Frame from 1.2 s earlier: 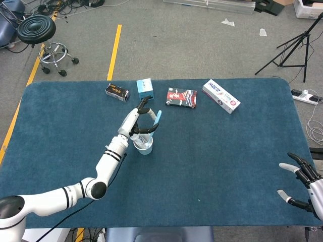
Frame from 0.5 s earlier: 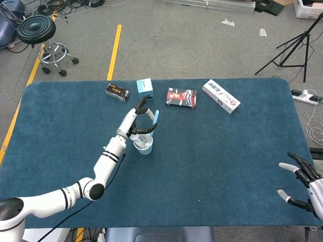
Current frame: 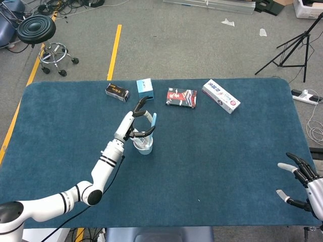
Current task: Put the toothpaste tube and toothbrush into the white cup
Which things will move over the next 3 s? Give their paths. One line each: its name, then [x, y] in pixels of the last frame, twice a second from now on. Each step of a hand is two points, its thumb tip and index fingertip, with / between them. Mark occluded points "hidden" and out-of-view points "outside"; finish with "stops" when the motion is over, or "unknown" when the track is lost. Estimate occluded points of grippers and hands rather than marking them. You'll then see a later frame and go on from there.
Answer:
light blue toothbrush: [152, 128] [149, 124] [149, 126] [148, 132] [146, 135] stops
left robot hand: [154, 127]/[152, 122] [152, 122]/[149, 117] [152, 124]/[149, 119] [151, 129]/[149, 123] [149, 134]/[148, 122] [144, 140]/[144, 119] [139, 146]/[139, 123]

